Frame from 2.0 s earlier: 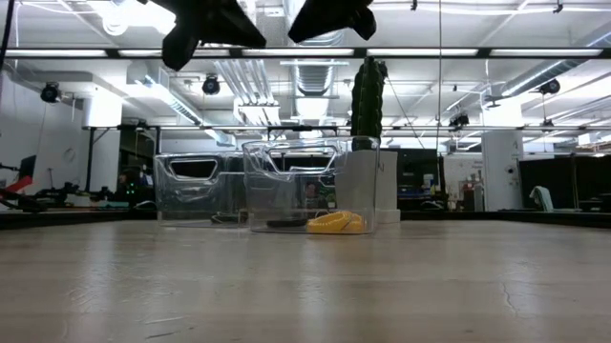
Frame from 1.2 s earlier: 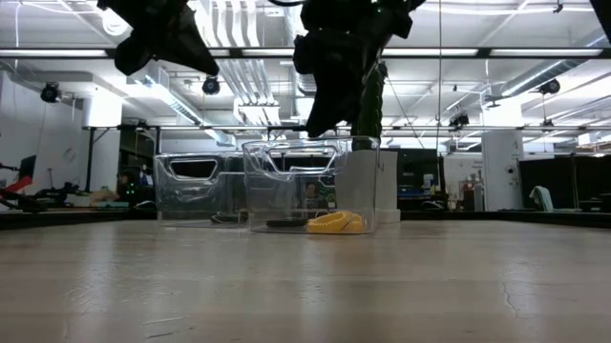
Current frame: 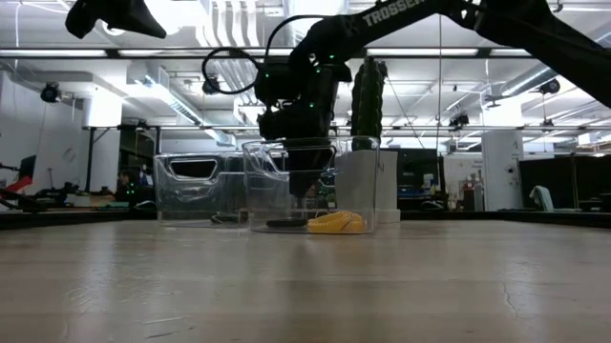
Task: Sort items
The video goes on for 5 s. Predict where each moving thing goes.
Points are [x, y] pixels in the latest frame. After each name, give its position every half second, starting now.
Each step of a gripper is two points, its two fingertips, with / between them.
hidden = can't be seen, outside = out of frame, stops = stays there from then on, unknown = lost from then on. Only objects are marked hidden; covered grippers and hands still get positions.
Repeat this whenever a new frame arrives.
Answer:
black coiled cable: [286, 223] [286, 223] [286, 223] [286, 220] [289, 214] [289, 222] [288, 223] [287, 223] [289, 223] [295, 223] [298, 176]
robot's right gripper: [293, 192]/[298, 196] [296, 212]/[302, 215] [295, 215]/[300, 217] [295, 217]/[299, 218] [297, 218]/[297, 218] [299, 218]/[299, 218] [299, 216]/[300, 216] [298, 214]/[300, 216] [296, 222]/[297, 224] [302, 229]/[302, 229] [305, 181]/[305, 181]

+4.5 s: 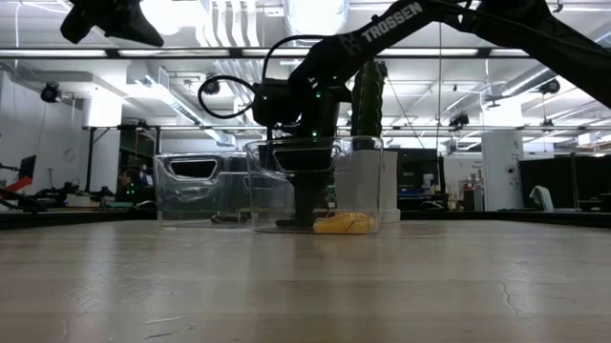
black coiled cable: [295, 223] [298, 176] [292, 75] [239, 49] [226, 146] [229, 167] [230, 181] [229, 219] stops
robot's left gripper: [161, 42]/[161, 42] [161, 43]/[161, 43] [170, 37]/[170, 37] [182, 31]/[182, 31] [180, 31]/[180, 31] [180, 31]/[180, 31] [180, 31]/[180, 31] [179, 31]/[179, 31] [160, 30]/[160, 30] [147, 49]/[147, 49] [152, 85]/[152, 85]
robot's right gripper: [302, 229]/[302, 229] [305, 181]/[305, 181] [301, 86]/[301, 86] [243, 58]/[243, 58] [235, 155]/[235, 155] [236, 168]/[236, 168] [236, 169]/[236, 168] [274, 123]/[274, 123] [331, 27]/[329, 33] outside [447, 7]/[443, 16]

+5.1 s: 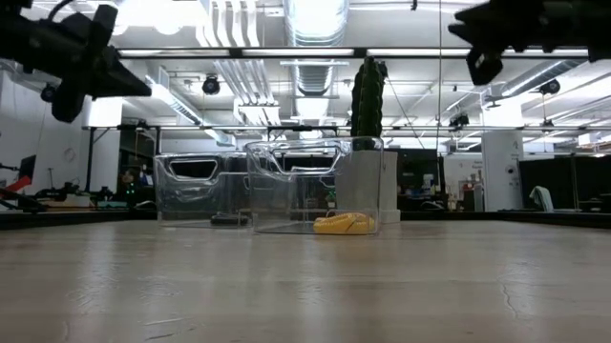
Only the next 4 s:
robot's left gripper: [151, 96]/[151, 96] [147, 117]/[147, 117] [148, 76]/[148, 76] [148, 109]/[148, 109] [148, 116]/[148, 116] stops
robot's right gripper: [452, 16]/[447, 25] [483, 30]/[477, 38] [507, 2]/[498, 12] [516, 5]/[507, 13] [470, 74]/[466, 82] stops

